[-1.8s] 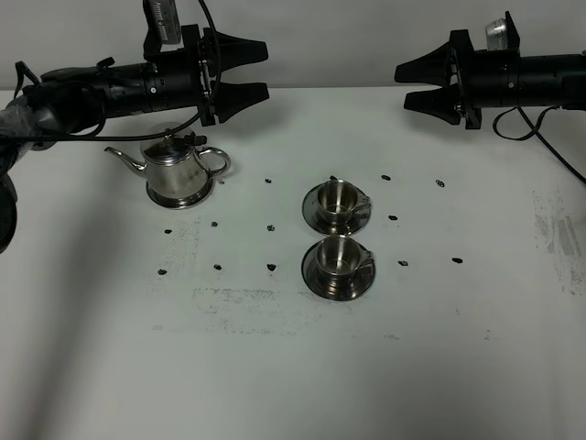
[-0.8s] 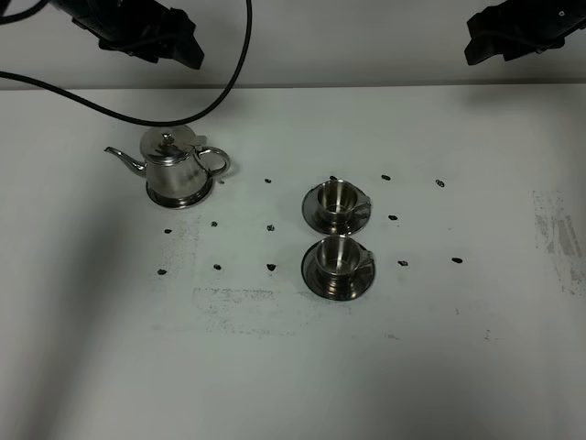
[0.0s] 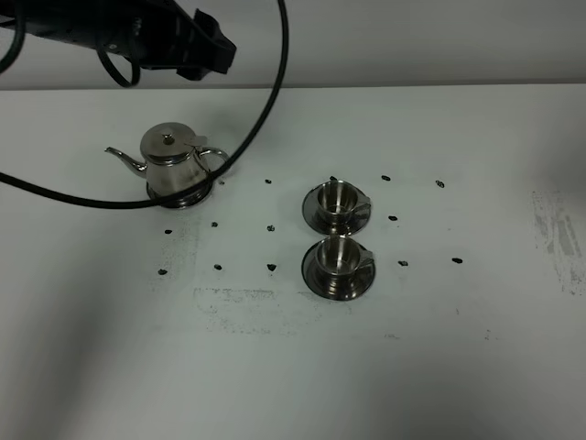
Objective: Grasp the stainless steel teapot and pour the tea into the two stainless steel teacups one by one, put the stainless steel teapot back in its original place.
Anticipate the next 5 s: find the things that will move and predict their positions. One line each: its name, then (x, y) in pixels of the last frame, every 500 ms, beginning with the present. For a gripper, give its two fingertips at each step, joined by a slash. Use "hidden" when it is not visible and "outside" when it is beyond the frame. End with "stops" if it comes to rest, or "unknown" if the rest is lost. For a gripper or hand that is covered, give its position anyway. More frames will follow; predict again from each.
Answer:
left gripper: (223, 71)/(196, 77) (223, 95)/(193, 96) (223, 119)/(190, 115) (222, 125)/(190, 121) (221, 131)/(190, 126) (225, 135)/(194, 129) (247, 129)/(216, 125) (259, 142)/(228, 139) (265, 169)/(233, 167) (263, 173)/(232, 171) (268, 171)/(237, 167)

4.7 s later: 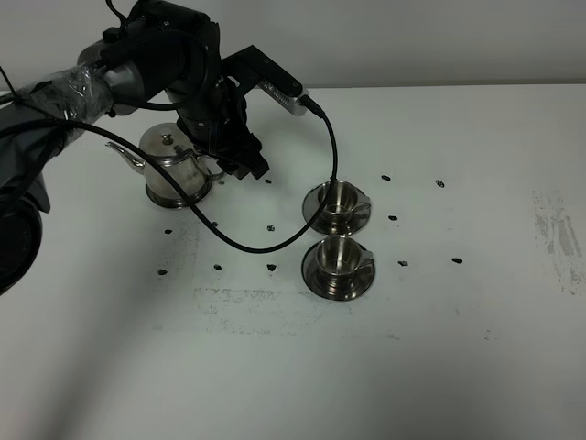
left gripper: (262, 173)/(231, 170) (273, 169)/(242, 166) (262, 186)/(231, 181) (227, 210)/(200, 198) (230, 197)/(214, 185) (243, 210)/(235, 192) (241, 219)/(234, 200) (223, 224)/(212, 208) (205, 229)/(189, 216) (178, 233)/(151, 219) (153, 230)/(117, 218)

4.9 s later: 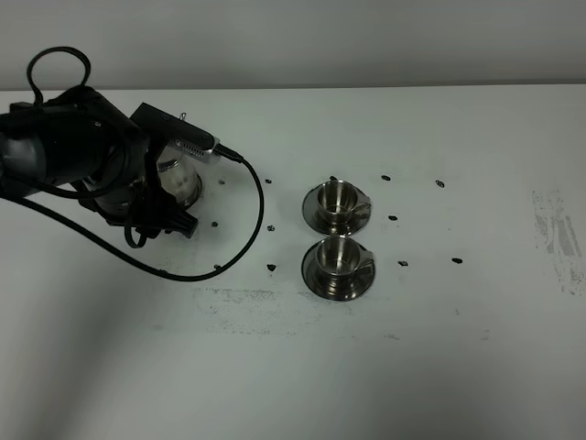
stainless steel teapot: (167, 170) (167, 170) (167, 170) (167, 170) (167, 170) (167, 169) (167, 168) (167, 163) (176, 144) (236, 154) (262, 181)
left gripper: (153, 235)/(117, 221) (153, 217)/(117, 207) (154, 200)/(116, 193) (154, 189)/(117, 185) (157, 188)/(119, 183) (162, 188)/(125, 184) (162, 192)/(136, 189) (156, 192)/(145, 190) (161, 174)/(151, 171) (207, 186)/(198, 180) (215, 200)/(212, 193)

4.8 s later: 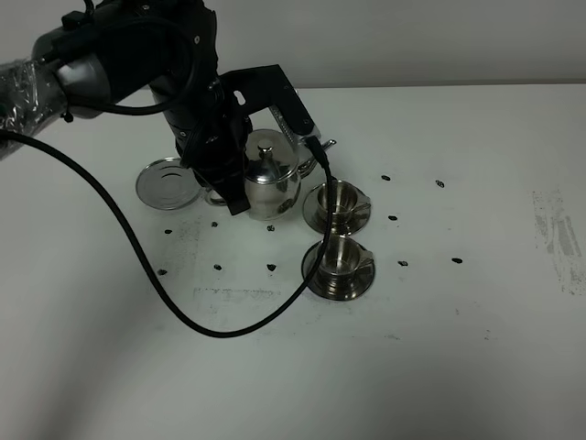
stainless steel teapot: (268, 174) (251, 195) (252, 200) (254, 204) (256, 206) (258, 202) (256, 196) (255, 193) (254, 190) (255, 191) (261, 199)
left gripper: (219, 196)/(215, 189) (207, 208)/(206, 200) (209, 204)/(209, 195) (210, 199)/(211, 191) (213, 194)/(215, 186) (217, 186)/(219, 178) (216, 178)/(218, 170) (216, 173)/(218, 165) (215, 169)/(217, 161) (216, 171)/(218, 162) (220, 184)/(222, 175)

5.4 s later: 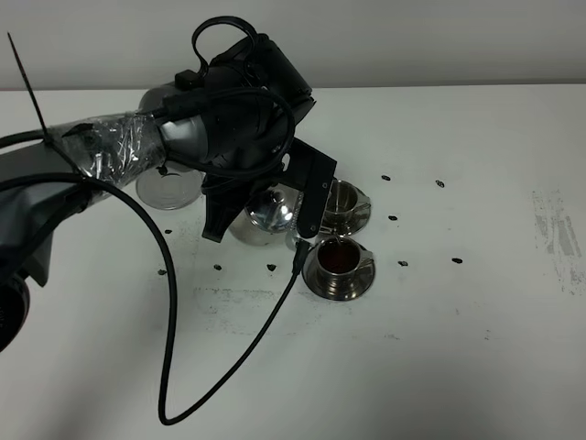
stainless steel teapot: (266, 204) (291, 206) (318, 231) (332, 296) (334, 319) (320, 260) (284, 182) (273, 166) (267, 164) (262, 164) (265, 160)
left gripper: (223, 194)/(224, 186) (245, 210)/(246, 202) (267, 243)/(267, 234) (281, 308)/(280, 299) (285, 329)/(284, 320) (272, 272)/(271, 263) (242, 189)/(241, 181) (233, 168)/(233, 161) (227, 160)/(228, 153) (223, 155)/(225, 147) (225, 147)/(227, 139)

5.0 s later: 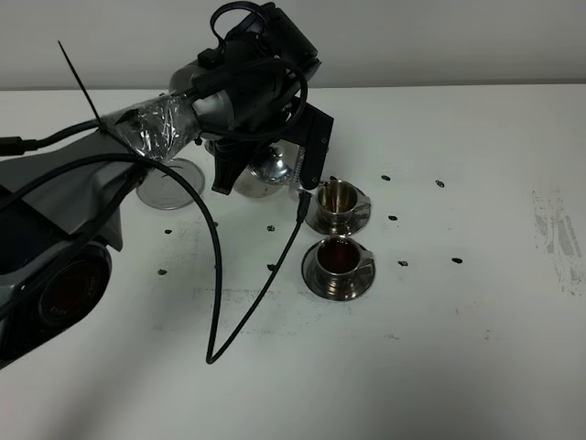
stainless steel teapot: (265, 160) (265, 154) (266, 147) (271, 143) (273, 141) (271, 138) (272, 138) (276, 142) (278, 135) (279, 125) (279, 114)
left gripper: (225, 148)/(227, 140) (227, 138)/(229, 131) (228, 128)/(230, 121) (234, 124)/(236, 117) (236, 121)/(238, 113) (235, 117)/(237, 109) (236, 117)/(238, 109) (239, 122)/(241, 115) (242, 127)/(241, 119) (244, 131)/(241, 124) (246, 134)/(241, 128)

